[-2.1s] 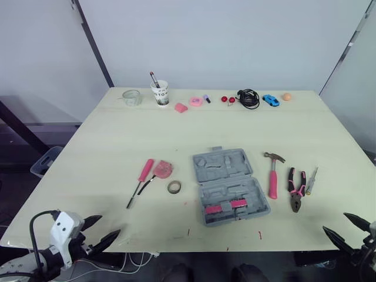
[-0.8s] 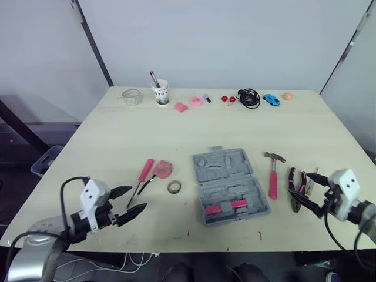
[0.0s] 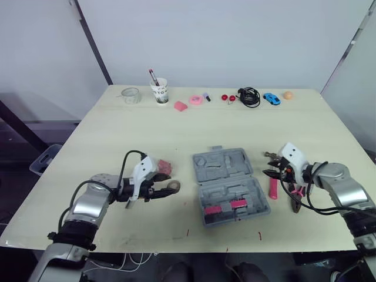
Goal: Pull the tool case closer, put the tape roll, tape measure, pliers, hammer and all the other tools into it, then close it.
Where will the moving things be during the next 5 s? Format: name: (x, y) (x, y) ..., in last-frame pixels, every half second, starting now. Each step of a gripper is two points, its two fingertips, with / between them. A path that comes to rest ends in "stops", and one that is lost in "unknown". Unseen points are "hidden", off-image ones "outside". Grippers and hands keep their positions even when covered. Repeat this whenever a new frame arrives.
grey tool case: (230, 186) (230, 186) (230, 186) (229, 186) (229, 186) (228, 187) (226, 197) (224, 209) (222, 219) (222, 224) (222, 227)
left gripper: (171, 177)/(177, 190) (184, 182)/(184, 183) (189, 184)/(190, 186) (194, 184)/(194, 187) (199, 184)/(198, 187) (200, 185)/(198, 188) (198, 192)/(197, 195) (196, 202)/(194, 204) (193, 210)/(192, 212) (192, 215)/(191, 217) (192, 218)/(190, 220)
right gripper: (267, 163)/(263, 171) (256, 173)/(255, 175) (253, 174)/(252, 176) (252, 174)/(252, 176) (251, 174)/(251, 177) (250, 177)/(251, 179) (252, 191)/(252, 193) (251, 203)/(252, 205) (251, 212)/(251, 214) (251, 217)/(252, 219) (251, 221)/(252, 223)

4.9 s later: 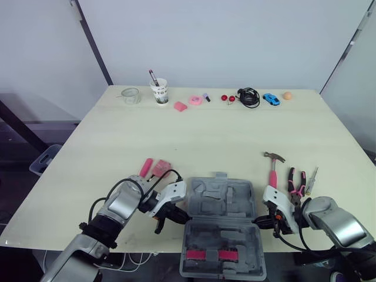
left gripper: (192, 218)/(190, 220) (192, 218)/(190, 220) (190, 219)/(188, 221) (190, 219)/(188, 221) (192, 217)/(190, 220) (192, 215)/(190, 217) (191, 215)/(189, 217) (190, 215)/(188, 217) (177, 207)/(176, 209) (157, 195)/(158, 199) (145, 192)/(146, 204)
right gripper: (251, 221)/(252, 223) (251, 220)/(251, 222) (249, 218)/(250, 220) (248, 217)/(249, 219) (250, 217)/(250, 219) (250, 217)/(251, 219) (252, 217)/(253, 219) (254, 217)/(254, 220) (267, 209)/(268, 211) (286, 197)/(285, 200) (292, 196)/(286, 205)

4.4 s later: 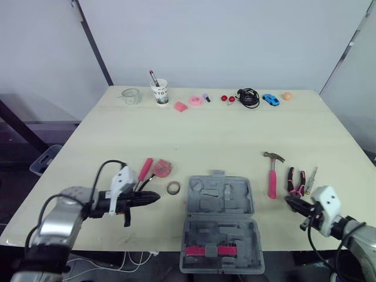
left gripper: (160, 196)/(160, 197) (147, 193)/(149, 203) (135, 190)/(137, 209) (123, 187)/(126, 214) (142, 175)/(136, 203) (159, 169)/(147, 197) (171, 171)/(159, 201) (172, 172)/(159, 202) (176, 174)/(163, 204) (178, 176)/(166, 203) (176, 182)/(168, 194)
right gripper: (285, 197)/(285, 199) (290, 196)/(286, 204) (296, 195)/(287, 209) (301, 194)/(288, 214) (266, 175)/(257, 200) (263, 174)/(254, 200) (262, 175)/(255, 201) stops

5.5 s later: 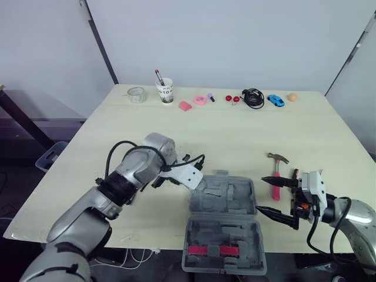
dark tape roll: (178, 179) (199, 183) (202, 182) (200, 184) (201, 185) (201, 182) stops
left gripper: (182, 175)/(176, 183) (203, 179)/(197, 188) (205, 178)/(201, 188) (203, 180)/(199, 189) (203, 181)/(199, 191) (206, 176)/(197, 198) (210, 169)/(200, 191) (215, 173)/(212, 190) (213, 174)/(212, 184) (210, 176)/(209, 178) (208, 174)/(207, 177)
right gripper: (261, 179)/(255, 207) (264, 180)/(257, 207) (264, 180)/(257, 207) (265, 181)/(258, 208) (265, 182)/(258, 208) (266, 182)/(258, 209) (266, 181)/(258, 206) (266, 179)/(257, 204) (265, 177)/(256, 202) (264, 175)/(254, 200) (264, 173)/(253, 197)

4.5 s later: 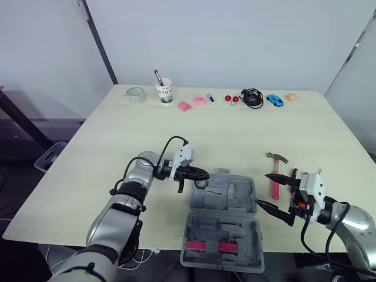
left gripper: (210, 176)/(209, 178) (208, 175)/(208, 177) (207, 173)/(206, 176) (189, 178)/(192, 182) (148, 192)/(159, 200) (114, 203)/(131, 215) (113, 199)/(131, 211) (134, 178)/(152, 191) (147, 175)/(167, 184) (149, 177)/(170, 185) (149, 174)/(170, 182)
right gripper: (264, 175)/(254, 200) (264, 173)/(253, 197) (263, 171)/(252, 195) (275, 177)/(262, 198) (307, 193)/(289, 208) (334, 206)/(312, 216) (331, 200)/(309, 213) (296, 176)/(280, 198) (283, 179)/(270, 203) (280, 172)/(267, 196) (280, 173)/(266, 196)

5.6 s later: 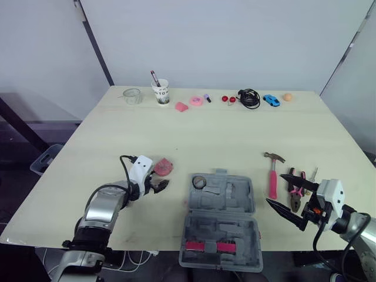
pink tape measure: (163, 167) (164, 167) (164, 167) (163, 170) (161, 183) (159, 196) (157, 211) (156, 217) stops
left gripper: (151, 173)/(169, 180) (159, 173)/(162, 176) (158, 173)/(161, 176) (157, 177)/(161, 179) (157, 192)/(160, 195) (157, 208)/(159, 211) (157, 225)/(157, 229) (152, 232)/(151, 236) (146, 224)/(154, 251) (156, 196)/(159, 224) (163, 199)/(163, 226)
right gripper: (280, 175)/(266, 199) (280, 175)/(266, 198) (277, 177)/(265, 200) (271, 185)/(263, 213) (268, 185)/(261, 214) (265, 185)/(259, 214) (261, 185)/(256, 216) (256, 191)/(254, 226) (257, 189)/(254, 222) (256, 185)/(252, 217) (257, 183)/(251, 214)

